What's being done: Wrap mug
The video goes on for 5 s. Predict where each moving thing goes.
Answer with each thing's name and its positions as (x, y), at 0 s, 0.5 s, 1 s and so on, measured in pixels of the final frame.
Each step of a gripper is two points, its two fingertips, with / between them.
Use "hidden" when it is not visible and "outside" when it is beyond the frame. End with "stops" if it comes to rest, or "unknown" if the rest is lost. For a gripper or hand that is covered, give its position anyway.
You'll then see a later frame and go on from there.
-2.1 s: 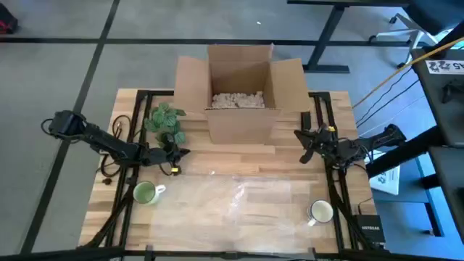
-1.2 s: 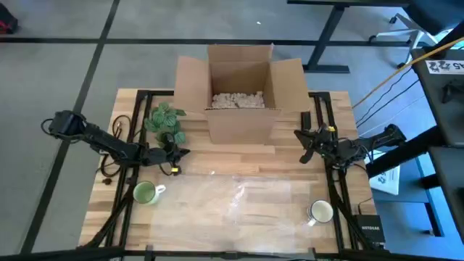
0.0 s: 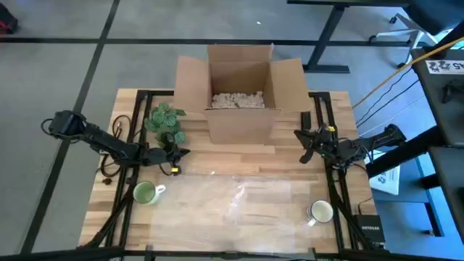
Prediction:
right gripper: (294, 130)/(294, 132) (294, 130)/(294, 132) (294, 130)/(294, 132) (294, 130)/(294, 132) (294, 130)/(294, 132) (294, 130)/(294, 132) (294, 130)/(294, 132) (294, 130)/(294, 132) (302, 120)/(302, 122) (306, 127)/(306, 129) (303, 149)/(302, 151)

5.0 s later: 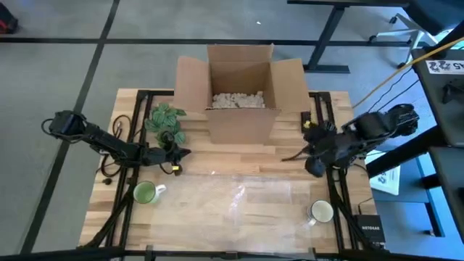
white mug: (320, 212) (320, 212) (320, 212) (320, 212) (320, 212) (320, 212) (320, 212) (320, 212) (321, 212) (298, 209) (269, 205)
left gripper: (191, 151)/(191, 152) (201, 154)/(201, 156) (221, 164)/(221, 165) (237, 181)/(237, 187) (237, 199)/(237, 207) (235, 201)/(235, 209) (235, 202)/(235, 210) (234, 203)/(234, 210) (234, 203)/(234, 210) (225, 198)/(225, 204) (214, 191)/(214, 197)
right gripper: (303, 149)/(302, 151) (310, 162)/(312, 166) (315, 159)/(320, 169) (320, 170)/(325, 182) (318, 191)/(321, 203) (319, 196)/(321, 208) (319, 199)/(321, 209) (319, 201)/(320, 207) (320, 202)/(321, 205) (297, 198)/(298, 201) (269, 193)/(269, 196)

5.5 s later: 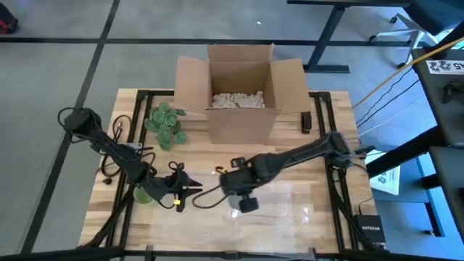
white mug: (240, 201) (229, 201) (226, 197) stops
left gripper: (203, 185)/(203, 190) (196, 186)/(196, 191) (191, 190)/(191, 196) (190, 191)/(190, 196) (190, 191)/(190, 196) (190, 191)/(190, 196) (192, 187)/(192, 192) (196, 178)/(196, 184) (200, 169)/(200, 175) (203, 164)/(203, 170) (203, 165)/(203, 170)
right gripper: (240, 188)/(241, 191) (229, 189)/(230, 192) (227, 186)/(228, 189) (226, 185)/(227, 190) (226, 181)/(228, 190) (232, 177)/(234, 188) (246, 176)/(248, 188) (263, 177)/(266, 188) (280, 178)/(284, 188) (290, 180)/(294, 188) (289, 182)/(292, 189)

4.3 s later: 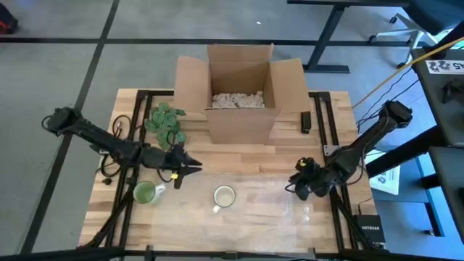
right gripper: (291, 178)/(295, 188) (290, 182)/(294, 189) (288, 182)/(291, 188) (283, 183)/(285, 187) (274, 184)/(274, 186) (259, 187)/(259, 189) (250, 192)/(251, 195) (257, 189)/(258, 196) (263, 187)/(266, 197) (257, 193)/(259, 202) (258, 193)/(260, 196)

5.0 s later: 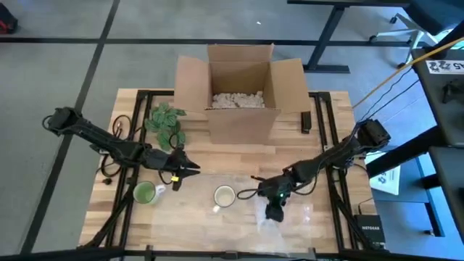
clear bubble wrap sheet: (218, 213) (217, 214) (216, 214) (215, 215) (214, 215) (211, 215) (203, 215) stops
left gripper: (200, 167)/(200, 173) (200, 168)/(200, 173) (200, 168)/(200, 173) (198, 176)/(197, 182) (194, 182)/(193, 187) (191, 181)/(189, 187) (186, 178)/(185, 184) stops
right gripper: (258, 193)/(260, 196) (251, 190)/(252, 193) (243, 188)/(244, 190) (234, 197)/(235, 200) (229, 203)/(231, 206) (231, 197)/(232, 199) (223, 193)/(224, 196) (210, 194)/(211, 196) (204, 201)/(205, 204) (203, 195)/(205, 201) (203, 189)/(206, 198)

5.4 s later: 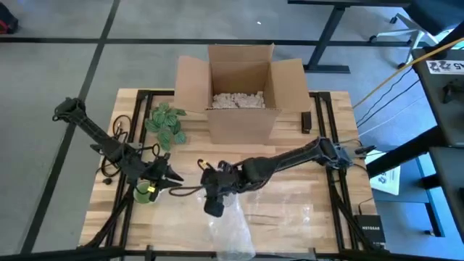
right gripper: (203, 185)/(206, 195) (209, 185)/(212, 195) (217, 191)/(220, 201) (233, 219)/(237, 229) (246, 244)/(251, 254) (248, 255)/(254, 260) (243, 252)/(247, 256) (237, 248)/(239, 251) (230, 236)/(232, 239) (222, 218)/(224, 221) (216, 204)/(218, 207)

